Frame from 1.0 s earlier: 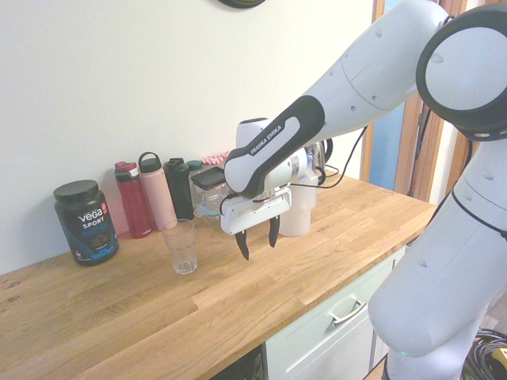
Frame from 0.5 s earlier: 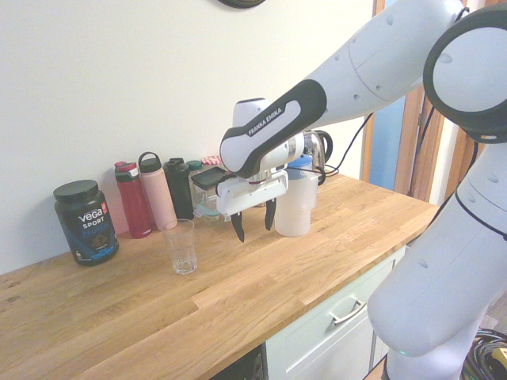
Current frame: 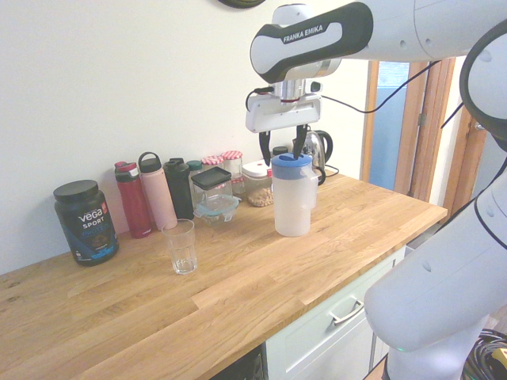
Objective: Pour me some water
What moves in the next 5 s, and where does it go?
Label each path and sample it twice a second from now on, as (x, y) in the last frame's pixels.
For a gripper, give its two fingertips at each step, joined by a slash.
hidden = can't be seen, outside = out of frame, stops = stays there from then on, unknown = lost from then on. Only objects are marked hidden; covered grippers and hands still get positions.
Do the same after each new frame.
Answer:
translucent pitcher with blue lid: (293, 196) (293, 196) (293, 196) (293, 196) (293, 193) (293, 190) (292, 187) (269, 179) (225, 192) (213, 203) (226, 213)
robot gripper: (268, 166)/(295, 158) (287, 173)/(314, 166) (295, 181)/(320, 173) (298, 190)/(321, 180) (300, 190)/(320, 180) (302, 187)/(319, 178) (304, 183)/(319, 175) (286, 176)/(295, 169) (247, 185)/(252, 178) (232, 189)/(236, 182) (238, 193)/(241, 188)

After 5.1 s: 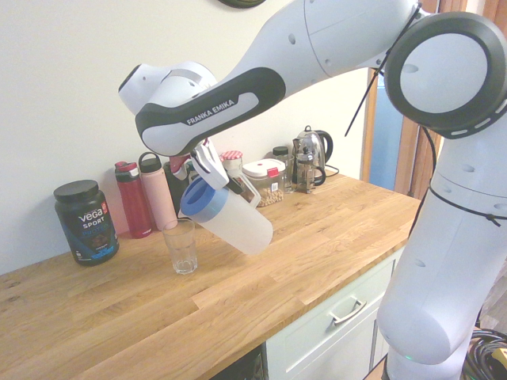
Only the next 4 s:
translucent pitcher with blue lid: (227, 215) (229, 209) (231, 208) (241, 203) (258, 193) (275, 183) (284, 182) (291, 184) (293, 191)
robot gripper: (238, 194)/(242, 188) (234, 187)/(238, 182) (235, 186)/(238, 181) (247, 184)/(251, 179) (270, 178)/(275, 172) (292, 171)/(299, 165) (300, 175)/(311, 168) (304, 182)/(317, 174) (305, 188)/(319, 179)

